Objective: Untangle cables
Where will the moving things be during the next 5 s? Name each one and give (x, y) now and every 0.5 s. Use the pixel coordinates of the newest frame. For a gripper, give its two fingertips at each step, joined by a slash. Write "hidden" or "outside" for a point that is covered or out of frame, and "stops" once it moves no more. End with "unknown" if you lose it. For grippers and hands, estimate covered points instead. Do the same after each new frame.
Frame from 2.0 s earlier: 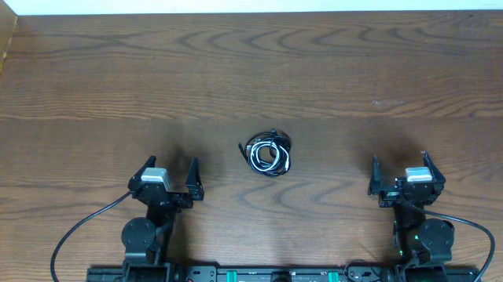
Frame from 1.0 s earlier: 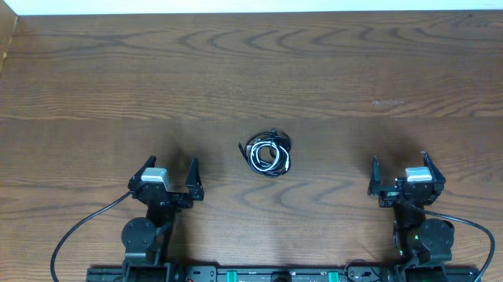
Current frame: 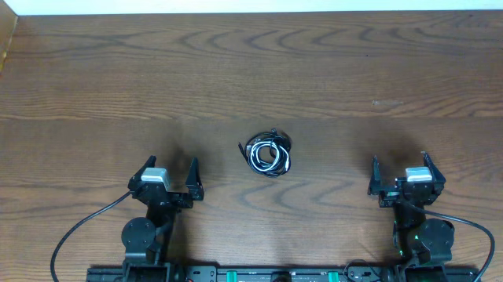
robot's left gripper: (155, 157)/(195, 160) (160, 145)/(203, 159) (126, 160)/(185, 189) (145, 116)/(193, 118) (180, 124)/(210, 109) (237, 138)/(239, 137) (264, 133)/(276, 129) (254, 139)/(278, 126) (252, 146)/(279, 132) (223, 146)/(254, 141) (217, 167)/(248, 168)

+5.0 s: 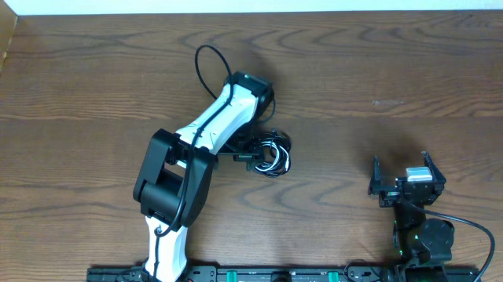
black cable: (267, 152) (284, 143) (284, 143) (284, 143) (280, 142) (275, 141) (273, 141) (281, 145) (291, 150) (301, 155) (302, 156)
white cable: (269, 157) (281, 145) (281, 145) (281, 145) (277, 143) (271, 143) (270, 143) (277, 147) (287, 152) (296, 157) (297, 159)
robot's left gripper: (217, 167)/(248, 168) (232, 148)/(256, 148) (231, 132)/(255, 132) (247, 155)/(267, 152) (257, 145)/(261, 144) (250, 140)/(253, 140) (256, 144)/(269, 142) (256, 150)/(267, 148) (275, 154)/(276, 155) (269, 159)/(286, 161) (275, 149)/(296, 147)
robot's right gripper: (375, 158)/(422, 155) (375, 158)/(422, 155) (375, 158)/(422, 155) (375, 158)/(422, 155) (375, 158)/(422, 155) (375, 158)/(422, 155) (350, 165)/(393, 147) (359, 147)/(405, 120) (339, 140)/(374, 121) (335, 149)/(346, 147) (331, 151)/(339, 153)

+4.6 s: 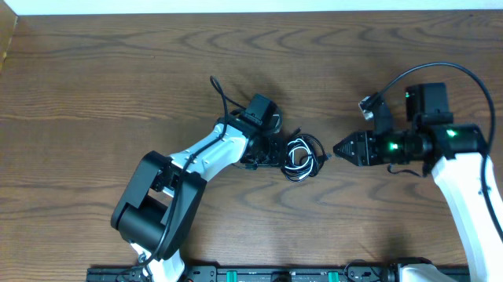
black cable: (303, 156) (302, 156) (300, 156) (298, 157) (295, 158) (291, 159) (286, 159) (279, 157) stops
white cable: (298, 158) (297, 159) (296, 161) (294, 162) (291, 162) (286, 162) (282, 163) (279, 161) (279, 162) (277, 163) (275, 164)
robot's left gripper: (269, 161)/(288, 162) (278, 144)/(299, 140) (288, 146)/(310, 138) (287, 146)/(309, 139) (284, 148)/(305, 141) (287, 154)/(307, 148) (291, 151)/(293, 150) (285, 145)/(286, 145) (290, 146)/(291, 145) (289, 148)/(290, 147) (287, 149)/(288, 148)
robot's right gripper: (335, 149)/(344, 149) (329, 154)/(337, 156) (323, 162)/(329, 165) (312, 167)/(319, 170) (307, 168)/(313, 170) (304, 168)/(310, 169) (304, 168)/(311, 169) (301, 158)/(306, 161) (291, 150)/(295, 154) (290, 154)/(295, 157) (287, 158)/(293, 160)

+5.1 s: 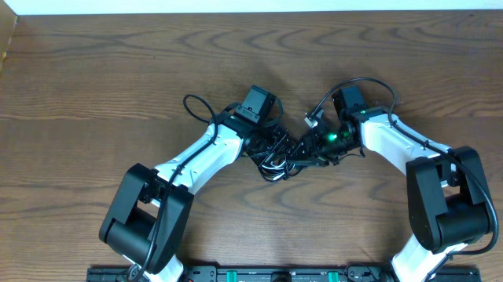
black cable: (278, 158) (280, 159) (281, 161) (281, 163) (279, 166) (278, 168) (282, 170) (282, 174) (281, 174) (278, 175) (278, 179)
white cable: (274, 164) (275, 166) (276, 167) (276, 170) (273, 173) (274, 173) (280, 174) (279, 177) (278, 177) (273, 179) (274, 183)
robot's left gripper: (287, 149)/(288, 148) (288, 149)/(289, 148) (288, 149)/(289, 148) (280, 156)/(282, 156) (276, 159)/(278, 158) (278, 161)/(280, 161) (277, 171)/(291, 167) (274, 177)/(289, 172) (276, 173)/(291, 169) (283, 169)/(288, 167) (276, 177)/(289, 173)
robot's right gripper: (288, 158)/(293, 161) (282, 161)/(286, 163) (288, 162)/(288, 162) (303, 151)/(303, 151) (310, 152)/(310, 152) (331, 156)/(331, 156) (325, 154)/(337, 157) (309, 166)/(318, 171) (298, 173)/(305, 178) (294, 181)/(294, 181) (297, 173)/(297, 173)

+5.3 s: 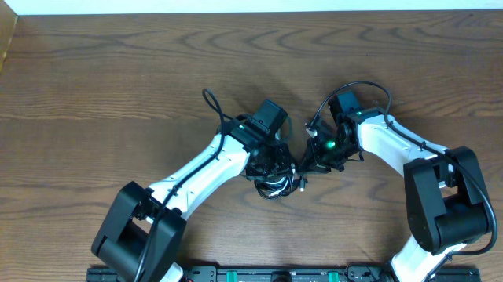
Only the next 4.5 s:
black cable: (278, 177) (279, 175) (280, 171) (281, 170) (282, 169) (286, 166) (291, 157) (289, 158) (293, 166) (296, 169)
white cable: (275, 181) (277, 177) (278, 173) (280, 171) (280, 171) (284, 167) (288, 159) (286, 159) (290, 169) (292, 172)
robot's left gripper: (278, 176)/(291, 173) (280, 182)/(294, 179) (268, 174)/(277, 172) (256, 168)/(265, 166) (256, 176)/(268, 173) (268, 174)/(270, 173) (278, 156)/(279, 156) (273, 161)/(275, 161) (275, 170)/(277, 170) (278, 171)/(279, 172)
robot's right gripper: (297, 171)/(297, 171) (301, 169)/(301, 169) (302, 170)/(302, 170) (309, 167)/(309, 167) (309, 168)/(309, 168) (310, 169)/(310, 169) (307, 170)/(307, 170) (304, 160)/(304, 160) (299, 148)/(299, 148) (296, 140)/(306, 138)

